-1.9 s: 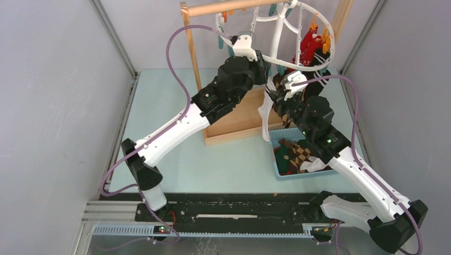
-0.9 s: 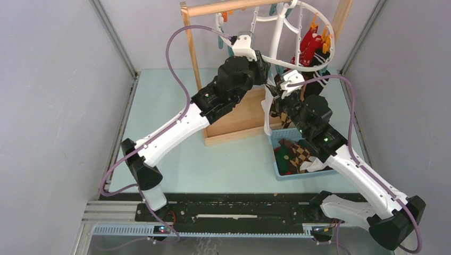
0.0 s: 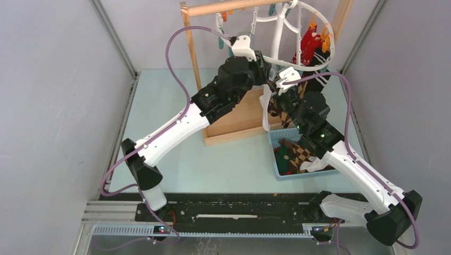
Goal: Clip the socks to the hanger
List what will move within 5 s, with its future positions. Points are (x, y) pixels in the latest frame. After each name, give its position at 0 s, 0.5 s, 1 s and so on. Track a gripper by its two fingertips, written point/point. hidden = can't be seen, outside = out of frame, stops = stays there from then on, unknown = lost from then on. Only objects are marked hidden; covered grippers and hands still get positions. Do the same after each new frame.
white sock with black stripes: (316, 161) (316, 161) (316, 161) (316, 161) (315, 163) (313, 164) (313, 163) (313, 160) (308, 151) (297, 143) (282, 140)
robot's left gripper: (263, 65)/(270, 65) (258, 66)/(275, 66) (249, 86)/(264, 89) (234, 115)/(249, 128) (230, 121)/(244, 139) (229, 124)/(242, 144) (230, 125)/(242, 145) (230, 125)/(243, 144) (231, 125)/(243, 145) (241, 128)/(251, 148) (259, 136)/(267, 155)
robot's right gripper: (270, 81)/(270, 81) (272, 82)/(272, 81) (273, 97)/(286, 88) (300, 120)/(315, 109) (307, 157)/(312, 141) (310, 170)/(306, 159) (310, 170)/(310, 170) (311, 156)/(311, 156) (301, 141)/(301, 141) (288, 132)/(288, 132) (279, 128)/(279, 128)

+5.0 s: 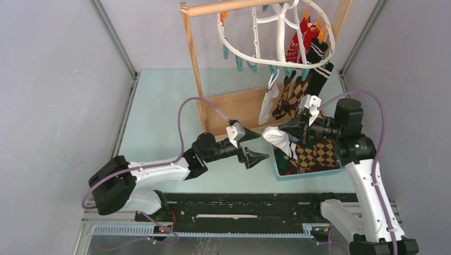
white sock with black stripes: (280, 140) (266, 135) (250, 128) (242, 125) (240, 119) (238, 116) (239, 114) (241, 120) (244, 131) (245, 140) (248, 141)
robot's left gripper: (261, 136)/(269, 155) (276, 139)/(276, 139) (256, 123)/(256, 123) (244, 117)/(244, 117) (244, 110)/(244, 110) (241, 107)/(241, 107) (242, 106)/(242, 106) (232, 106)/(238, 101) (222, 129)/(229, 136) (232, 141)/(236, 152) (240, 143)/(242, 151)
robot's right gripper: (279, 127)/(279, 127) (276, 127)/(276, 127) (272, 147)/(275, 128) (253, 148)/(262, 127) (240, 136)/(249, 126) (235, 140)/(245, 126) (237, 129)/(246, 122) (240, 131)/(240, 131) (245, 136)/(245, 136) stops

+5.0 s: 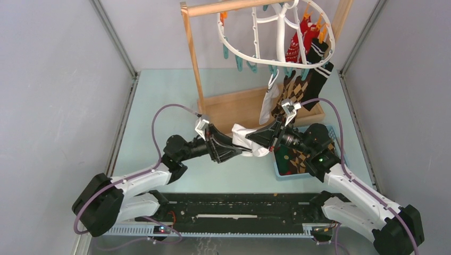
white sock with black stripes: (249, 141) (238, 146) (226, 153) (232, 147) (233, 151) (233, 154) (235, 156) (238, 157) (247, 159) (257, 157) (256, 154)
robot's left gripper: (240, 143)/(242, 150) (242, 147)/(242, 147) (236, 147)/(236, 147) (239, 142)/(239, 142) (238, 144)/(238, 144) (239, 144)/(239, 144) (240, 145)/(240, 145) (241, 145)/(241, 145) (232, 133)/(235, 132) (224, 117)/(230, 131) (233, 123)/(239, 142)
robot's right gripper: (247, 135)/(247, 135) (248, 133)/(248, 133) (257, 153)/(262, 129) (252, 166)/(250, 145) (244, 157)/(244, 140) (246, 159)/(244, 144) (242, 155)/(242, 147) (244, 154)/(244, 154) (249, 157)/(249, 157) (258, 139)/(258, 139) (256, 139)/(256, 139)

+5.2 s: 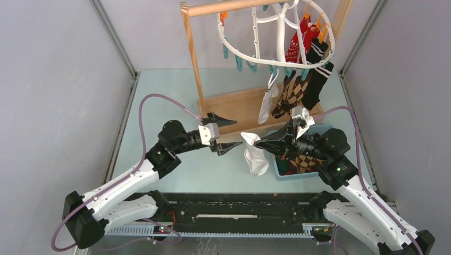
white sock with black stripes: (255, 155) (253, 160) (249, 159) (249, 161) (248, 160) (257, 143) (259, 135) (258, 134) stops
robot's left gripper: (237, 123)/(243, 142) (247, 134)/(248, 141) (248, 141)/(248, 141) (248, 142)/(248, 142) (245, 129)/(247, 145) (230, 107)/(240, 117) (237, 81)/(248, 81) (242, 76)/(254, 74) (244, 72)/(257, 70) (248, 65)/(259, 64) (248, 71)/(260, 70)
robot's right gripper: (255, 141)/(255, 141) (254, 143)/(254, 143) (255, 153)/(256, 140) (253, 155)/(253, 148) (254, 147)/(254, 147) (260, 133)/(260, 133) (263, 118)/(263, 118) (263, 116)/(263, 116) stops

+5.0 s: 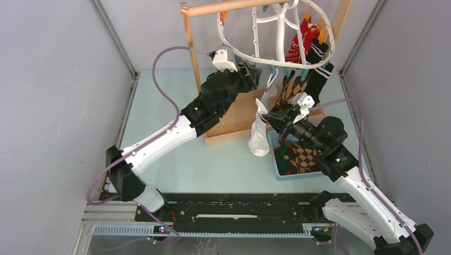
white sock with black stripes: (267, 98) (268, 98) (268, 98) (266, 98) (264, 97) (262, 97) (260, 97) (258, 96) (258, 95) (256, 93) (255, 92)
white sock with black stripes: (259, 131) (259, 131) (259, 130) (259, 128) (260, 127) (253, 122) (245, 117) (247, 112) (247, 111) stops
robot's left gripper: (248, 71)/(260, 70) (249, 70)/(260, 69) (249, 67)/(260, 66) (250, 62)/(261, 61) (247, 60)/(260, 59) (242, 59)/(257, 60) (241, 59)/(255, 60) (239, 59)/(252, 59) (240, 58)/(252, 58) (239, 56)/(252, 55) (235, 60)/(253, 62)
robot's right gripper: (264, 114)/(264, 114) (264, 113)/(264, 113) (264, 113)/(264, 113) (265, 112)/(265, 112) (266, 110)/(266, 110) (258, 111)/(258, 111) (248, 99)/(248, 99) (251, 91)/(251, 91) (251, 91)/(251, 91) (252, 89)/(252, 89) (255, 87)/(255, 87)

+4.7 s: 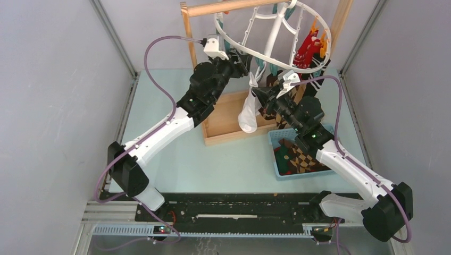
robot's left gripper: (238, 53)/(252, 54) (231, 66)/(247, 70) (227, 73)/(238, 77) (232, 61)/(244, 64) (237, 55)/(249, 58) (236, 52)/(248, 54) (239, 50)/(247, 51) (242, 49)/(246, 50) stops
robot's right gripper: (254, 87)/(254, 87) (255, 87)/(255, 87) (254, 87)/(254, 87) (255, 87)/(255, 87) (255, 86)/(255, 86) (255, 86)/(255, 86) (255, 87)/(255, 87) (254, 87)/(254, 87) (248, 84)/(248, 84) (248, 81)/(248, 81) (250, 75)/(250, 75)

